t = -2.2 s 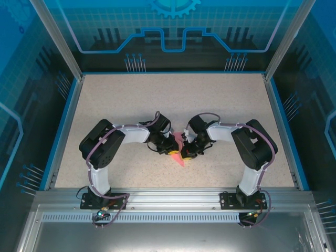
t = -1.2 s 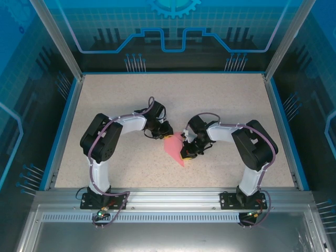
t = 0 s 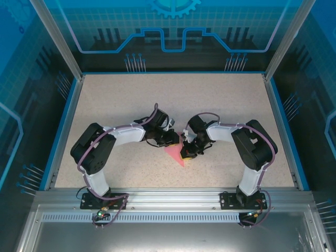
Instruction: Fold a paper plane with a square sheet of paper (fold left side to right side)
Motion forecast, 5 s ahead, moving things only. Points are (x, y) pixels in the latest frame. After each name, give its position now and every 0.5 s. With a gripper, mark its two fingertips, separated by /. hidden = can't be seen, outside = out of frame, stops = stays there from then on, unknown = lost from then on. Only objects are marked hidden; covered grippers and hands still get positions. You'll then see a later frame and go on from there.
robot's left gripper: (177, 144)/(179, 143) (176, 146)/(178, 145) (174, 144)/(176, 144) (165, 131)/(167, 131) (169, 128)/(171, 128) (175, 143)/(177, 143) (175, 143)/(177, 143) (175, 143)/(177, 143) (175, 143)/(177, 143) (176, 144)/(178, 144) (174, 140)/(178, 139)
robot's right gripper: (183, 160)/(183, 160) (183, 160)/(183, 160) (183, 160)/(183, 160) (183, 160)/(183, 160) (183, 160)/(183, 160) (183, 160)/(183, 160) (185, 159)/(185, 159) (179, 152)/(179, 152) (180, 155)/(180, 155) (184, 159)/(184, 159) (190, 163)/(190, 163)

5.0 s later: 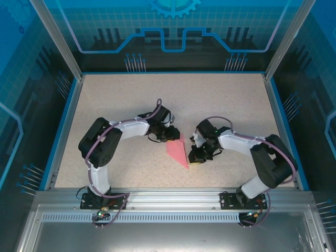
pink folded paper: (177, 149) (177, 149) (177, 149) (178, 143) (180, 130) (184, 117) (185, 116) (188, 115) (189, 122) (188, 135) (185, 142)
robot's left gripper: (174, 139)/(178, 139) (165, 134)/(171, 131) (169, 141)/(174, 139) (176, 136)/(177, 136) (178, 110)/(178, 110) (182, 102)/(182, 101) (183, 101)/(184, 101) (179, 106)/(182, 103) (148, 108)/(161, 105) (131, 115)/(147, 112) (139, 128)/(153, 124)
robot's right gripper: (190, 163)/(191, 163) (190, 145)/(196, 146) (189, 144)/(195, 145) (190, 140)/(199, 143) (199, 124)/(203, 130) (191, 124)/(192, 129) (185, 124)/(186, 127) (188, 126)/(188, 126) (190, 130)/(190, 130) (196, 141)/(196, 141) (180, 156)/(190, 146)

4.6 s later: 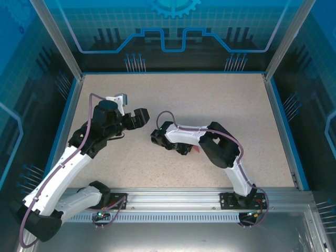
pink folded paper: (188, 138) (185, 143) (184, 145) (183, 145) (175, 144) (175, 143) (175, 144) (176, 144) (178, 143) stops
robot's left gripper: (130, 116)/(147, 113) (143, 132)/(156, 127) (164, 142)/(175, 138) (175, 140)/(181, 137) (171, 136)/(171, 136) (170, 135)/(170, 135) (171, 136)/(171, 136) (171, 136)/(171, 136) (159, 132)/(168, 134) (176, 149)/(187, 157) (178, 149)/(188, 156)
robot's right gripper: (194, 144)/(195, 142) (178, 155)/(191, 143) (195, 135)/(212, 131) (201, 137)/(216, 136) (195, 138)/(202, 139) (185, 129)/(188, 129) (180, 133)/(181, 133) (182, 135)/(182, 135) (185, 133)/(185, 133) stops

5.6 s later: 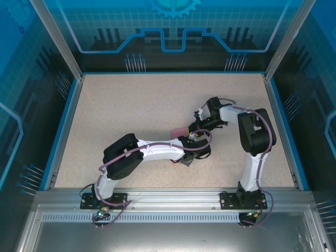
robot's left gripper: (177, 152)/(183, 156) (179, 153)/(181, 155) (180, 155)/(181, 155) (182, 149)/(182, 150) (183, 148)/(183, 148) (182, 147)/(182, 147) (181, 149)/(182, 149) (181, 147)/(181, 147) (181, 148)/(181, 148) (180, 148)/(182, 147) (176, 144)/(180, 141)
robot's right gripper: (187, 135)/(187, 135) (187, 135)/(187, 135) (192, 125)/(197, 128) (203, 134)/(210, 138) (200, 141)/(206, 145) (191, 140)/(197, 144) (184, 137)/(189, 140) (182, 136)/(186, 138) stops

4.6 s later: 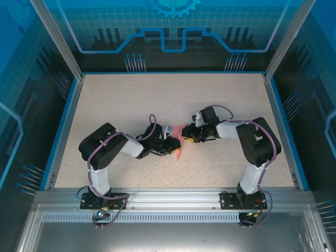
robot's left gripper: (180, 147)/(182, 146) (175, 143)/(178, 140) (176, 141)/(179, 138) (179, 139)/(180, 138) (176, 136)/(176, 136) stops
robot's right gripper: (181, 136)/(185, 138) (181, 136)/(185, 138) (181, 136)/(185, 138) (181, 136)/(185, 138) (179, 134)/(184, 137) (177, 131)/(184, 134) (177, 131)/(184, 134) (175, 131)/(182, 135) stops

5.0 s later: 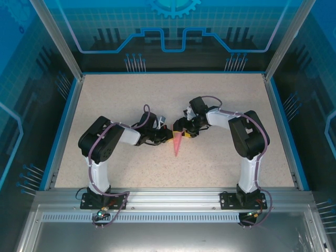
robot's left gripper: (174, 137)/(174, 137) (174, 137)/(174, 137) (174, 137)/(174, 137) (174, 137)/(174, 137) (174, 137)/(174, 137) (169, 134)/(171, 133) (179, 142)/(181, 141) (180, 146)/(182, 145) (177, 150)/(179, 149) stops

